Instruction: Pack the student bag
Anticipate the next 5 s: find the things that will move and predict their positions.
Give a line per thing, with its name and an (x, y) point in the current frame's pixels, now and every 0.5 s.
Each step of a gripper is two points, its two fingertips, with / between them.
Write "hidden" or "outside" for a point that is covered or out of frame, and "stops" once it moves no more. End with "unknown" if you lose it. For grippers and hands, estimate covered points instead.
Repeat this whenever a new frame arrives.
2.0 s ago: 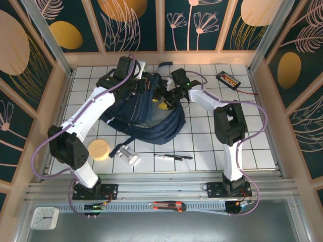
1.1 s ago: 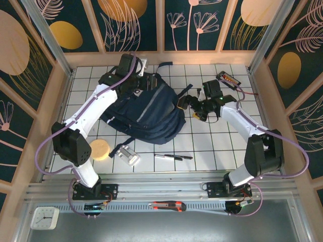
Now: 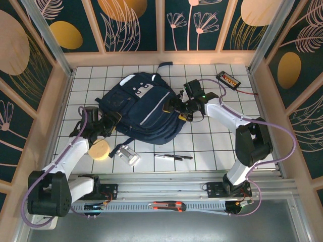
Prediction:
navy blue backpack: (143, 108) (143, 108) (143, 108) (143, 108) (143, 108) (145, 107) (146, 104) (145, 101) stops
robot's left gripper: (114, 126)/(119, 117) (112, 119)/(115, 112) (109, 119)/(111, 112) (111, 116)/(113, 110) (114, 111)/(114, 111) (117, 108)/(117, 108) (120, 106)/(120, 105) stops
robot's right gripper: (165, 110)/(178, 117) (165, 111)/(179, 117) (166, 111)/(179, 117) (166, 110)/(180, 117) (168, 107)/(182, 113) (157, 106)/(171, 109) (163, 128)/(170, 130) (167, 103)/(175, 105) (143, 120)/(155, 119) (145, 121)/(152, 120) (147, 121)/(148, 121)

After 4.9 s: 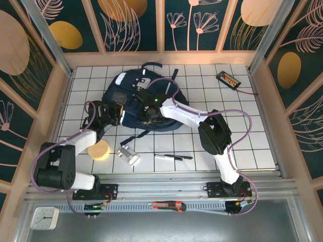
robot's left gripper: (122, 107)/(122, 106) (122, 107)/(122, 107) (123, 108)/(123, 108) (120, 105)/(120, 105) (118, 101)/(120, 94) (129, 112)/(132, 104) (134, 117)/(137, 108) (135, 117)/(138, 109) (140, 112)/(140, 111) (139, 103)/(139, 103) (140, 101)/(140, 101)
robot's right gripper: (146, 121)/(148, 121) (148, 122)/(149, 122) (165, 124)/(165, 124) (176, 120)/(176, 120) (164, 126)/(164, 126) (158, 120)/(166, 120) (151, 123)/(159, 124) (155, 125)/(164, 126) (157, 122)/(165, 123) (159, 110)/(168, 114) (153, 114)/(162, 115)

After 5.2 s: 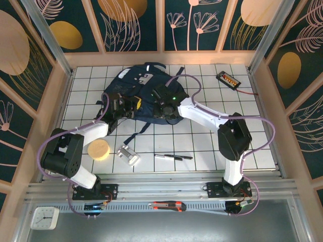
robot's left gripper: (140, 101)/(140, 100) (140, 100)/(140, 100) (140, 101)/(141, 101) (139, 103)/(139, 103) (136, 104)/(136, 104) (125, 94)/(130, 85) (128, 107)/(130, 99) (135, 106)/(136, 100) (137, 107)/(138, 101) (138, 105)/(138, 105) (134, 107)/(134, 107)
robot's right gripper: (157, 114)/(164, 115) (159, 114)/(162, 115) (161, 115)/(161, 115) (175, 115)/(175, 115) (173, 115)/(173, 115) (149, 114)/(149, 114) (143, 114)/(143, 114) (143, 114)/(143, 114) (143, 114)/(143, 114) (146, 115)/(146, 115) (173, 111)/(173, 111)

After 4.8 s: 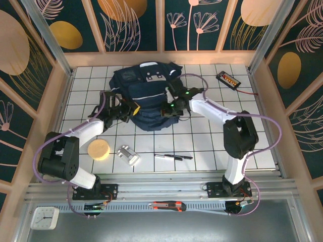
navy blue backpack: (147, 95) (146, 95) (146, 95) (146, 95) (146, 95) (145, 94) (144, 93) (143, 93) (142, 93) stops
robot's left gripper: (138, 107)/(138, 107) (130, 107)/(130, 106) (130, 107)/(130, 106) (130, 107)/(130, 106) (130, 107)/(130, 106) (127, 106)/(127, 106) (119, 98)/(122, 90) (114, 103)/(119, 89) (128, 113)/(130, 99) (131, 113)/(132, 102) (132, 110)/(132, 107)
robot's right gripper: (164, 115)/(164, 115) (175, 110)/(176, 110) (164, 114)/(171, 114) (164, 114)/(168, 114) (166, 115)/(167, 115) (171, 113)/(171, 113) (157, 111)/(158, 111) (153, 110)/(153, 110) (145, 110)/(145, 110) (137, 115)/(137, 115) (136, 115)/(136, 115)

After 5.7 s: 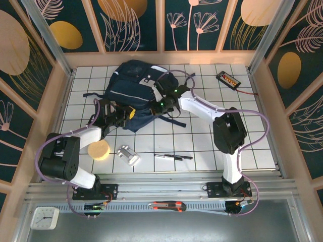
robot's left gripper: (134, 111)/(134, 111) (134, 111)/(134, 111) (133, 111)/(133, 111) (132, 112)/(133, 110) (124, 110)/(129, 96) (125, 103)/(131, 89) (128, 106)/(134, 93) (127, 110)/(134, 96) (127, 113)/(133, 100) (130, 108)/(134, 97) (134, 99)/(134, 98)
robot's right gripper: (155, 113)/(155, 113) (167, 103)/(167, 103) (171, 101)/(171, 101) (172, 100)/(175, 101) (178, 84)/(194, 86) (163, 85)/(172, 81) (154, 89)/(162, 87) (155, 91)/(162, 88) (155, 92)/(162, 89) (155, 92)/(162, 90) (159, 111)/(164, 103)

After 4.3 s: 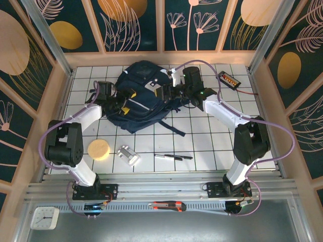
robot's left gripper: (129, 107)/(134, 95) (133, 102)/(133, 101) (134, 95)/(134, 95) (134, 96)/(134, 96) (134, 96)/(134, 96) (134, 96)/(134, 96) (134, 98)/(134, 97) (133, 98)/(133, 98) (133, 98)/(133, 98) (134, 99)/(134, 98) (133, 102)/(133, 101)
robot's right gripper: (155, 92)/(162, 90) (157, 103)/(163, 98) (161, 110)/(165, 100) (159, 109)/(164, 100) (159, 104)/(162, 96) (159, 107)/(162, 100) (159, 107)/(161, 101) (158, 105)/(158, 105) (158, 105)/(158, 105) (153, 113)/(153, 113) (145, 117)/(145, 117)

